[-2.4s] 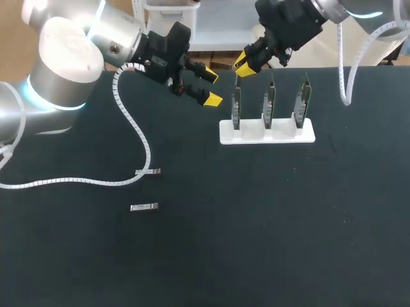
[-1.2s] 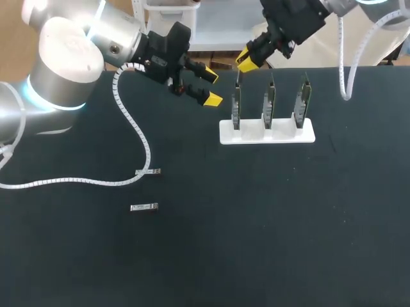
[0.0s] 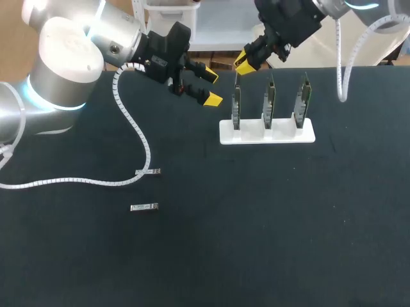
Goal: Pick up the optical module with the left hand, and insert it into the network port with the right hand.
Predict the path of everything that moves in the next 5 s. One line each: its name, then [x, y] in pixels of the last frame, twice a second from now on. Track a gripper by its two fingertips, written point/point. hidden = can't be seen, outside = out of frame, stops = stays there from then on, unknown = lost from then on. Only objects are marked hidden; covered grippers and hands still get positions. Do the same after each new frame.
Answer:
silver optical module: [239, 75] [239, 75] [238, 77] [238, 79] [238, 84] [237, 87] stops
robot's right gripper: [238, 70]/[238, 66] [238, 69]/[237, 65] [238, 71]/[237, 67] [238, 73]/[237, 69] [237, 76]/[237, 72] [238, 79]/[236, 65] [251, 78]/[248, 56] [258, 74]/[255, 61] [252, 67]/[252, 67] [240, 72]/[240, 72] [236, 75]/[236, 75]

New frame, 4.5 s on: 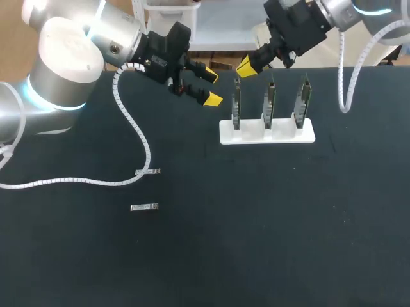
robot's right gripper: [240, 72]/[240, 72] [236, 75]/[236, 75] [234, 74]/[234, 74] [235, 76]/[235, 76] [236, 77]/[236, 77] [235, 71]/[235, 71] [268, 59]/[267, 59] [291, 66]/[291, 66] [291, 73]/[291, 73] [289, 74]/[288, 74] [288, 75]/[288, 75]

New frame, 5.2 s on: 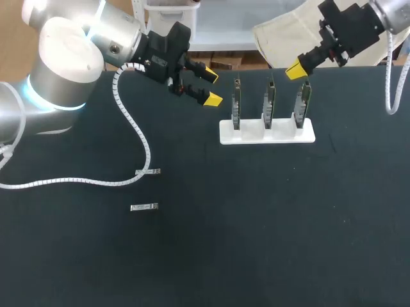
robot's left gripper: [215, 80]/[219, 101] [215, 80]/[219, 101] [215, 80]/[219, 101] [204, 76]/[207, 99] [162, 105]/[164, 128] [138, 134]/[140, 159] [136, 129]/[139, 155] [133, 137]/[134, 166] [129, 158]/[132, 188] [136, 164]/[138, 193] [137, 164]/[139, 193]
robot's right gripper: [288, 75]/[288, 74] [290, 80]/[287, 71] [292, 86]/[285, 66] stops

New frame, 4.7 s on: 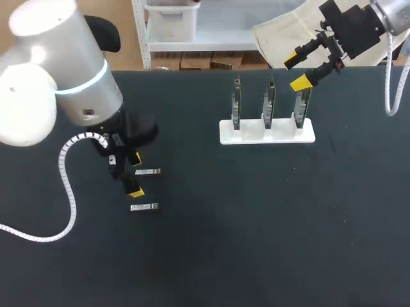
robot's left gripper: [137, 165]/[139, 193] [140, 162]/[141, 192] [138, 162]/[139, 192] [138, 159]/[140, 188] [137, 158]/[138, 187] [140, 161]/[140, 189] [139, 163]/[140, 191] [139, 164]/[140, 191] [139, 165]/[140, 191] [140, 177]/[140, 182] [146, 167]/[146, 171]

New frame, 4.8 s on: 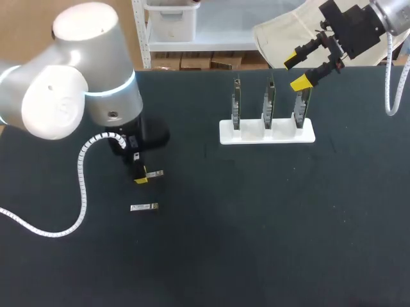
silver optical module: [151, 175] [148, 158] [145, 141] [157, 119] [172, 95] [188, 72] [210, 55] [233, 41] [251, 34] [261, 39] [271, 44]
robot's left gripper: [142, 177]/[143, 181] [145, 143]/[145, 146] [137, 143]/[138, 147] [137, 143]/[138, 147] [165, 95]/[166, 99] [187, 74]/[188, 78] [187, 75]/[188, 79] [223, 51]/[223, 55] [254, 38]/[254, 42] [260, 44]/[261, 48] [270, 52]/[271, 56]

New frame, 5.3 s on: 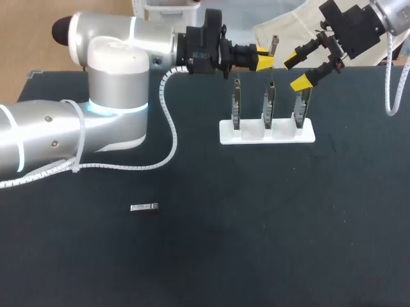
silver optical module: [273, 47] [274, 54] [277, 56] [276, 58] [277, 60] [277, 61] stops
robot's left gripper: [271, 57]/[272, 60] [272, 64]/[273, 68] [276, 65]/[277, 68] [275, 67]/[275, 70] [275, 70]/[276, 73] stops
robot's right gripper: [292, 86]/[285, 66] [292, 86]/[285, 66] [292, 86]/[285, 66] [292, 86]/[285, 66] [292, 86]/[285, 66] [292, 86]/[285, 66] [292, 86]/[285, 66] [292, 86]/[285, 66] [292, 86]/[285, 66] [291, 75]/[287, 53] [292, 72]/[284, 50]

